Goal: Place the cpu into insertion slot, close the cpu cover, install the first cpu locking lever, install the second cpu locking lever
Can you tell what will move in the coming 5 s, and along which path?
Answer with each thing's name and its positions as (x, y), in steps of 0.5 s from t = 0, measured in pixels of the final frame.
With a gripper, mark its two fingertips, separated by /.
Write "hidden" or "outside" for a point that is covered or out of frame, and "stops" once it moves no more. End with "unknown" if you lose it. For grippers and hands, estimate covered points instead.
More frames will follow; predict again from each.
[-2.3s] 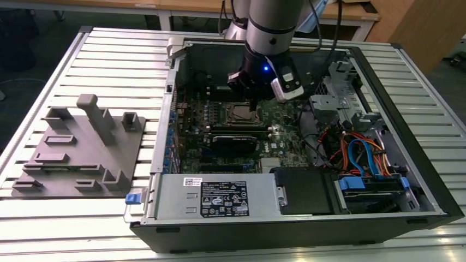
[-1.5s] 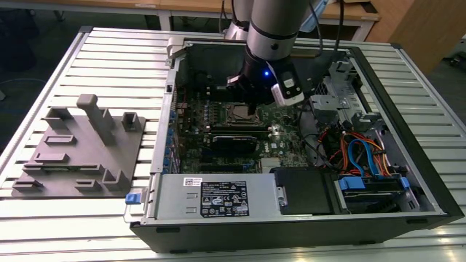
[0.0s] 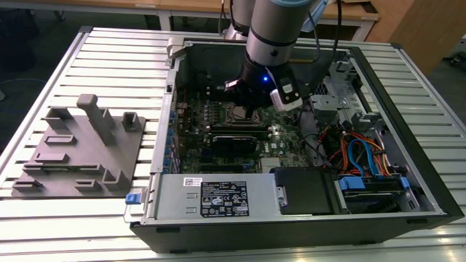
gripper: (248, 120)/(247, 120) (247, 120)/(247, 120) (247, 120)/(247, 120) (247, 121)/(247, 121) (241, 121)/(241, 121) stops

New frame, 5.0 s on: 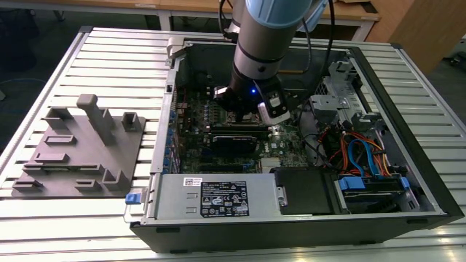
gripper: (238, 123)/(238, 123) (237, 124)/(237, 124) (233, 126)/(233, 126) (231, 126)/(231, 126) (231, 126)/(231, 126) (230, 125)/(230, 125) (230, 125)/(230, 125) (230, 123)/(230, 123) (230, 121)/(230, 121) (230, 117)/(230, 117) (230, 116)/(230, 116)

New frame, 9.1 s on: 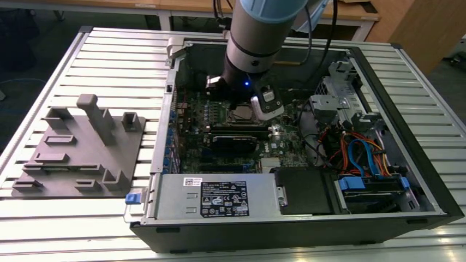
gripper: (233, 112)/(233, 112) (236, 112)/(236, 112) (236, 112)/(236, 112) (236, 114)/(236, 114) (237, 115)/(237, 115) (237, 117)/(237, 117) (236, 120)/(236, 120) (233, 121)/(233, 121) (231, 123)/(231, 123) stops

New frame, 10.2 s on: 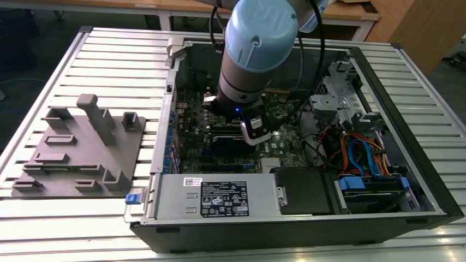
gripper: (229, 124)/(229, 124) (229, 124)/(229, 124) (229, 125)/(229, 125) (229, 125)/(228, 125) (228, 125)/(228, 125) (228, 125)/(228, 125) (228, 125)/(228, 125) (228, 124)/(228, 124) (228, 121)/(228, 121) (228, 116)/(228, 116) (228, 112)/(228, 112)

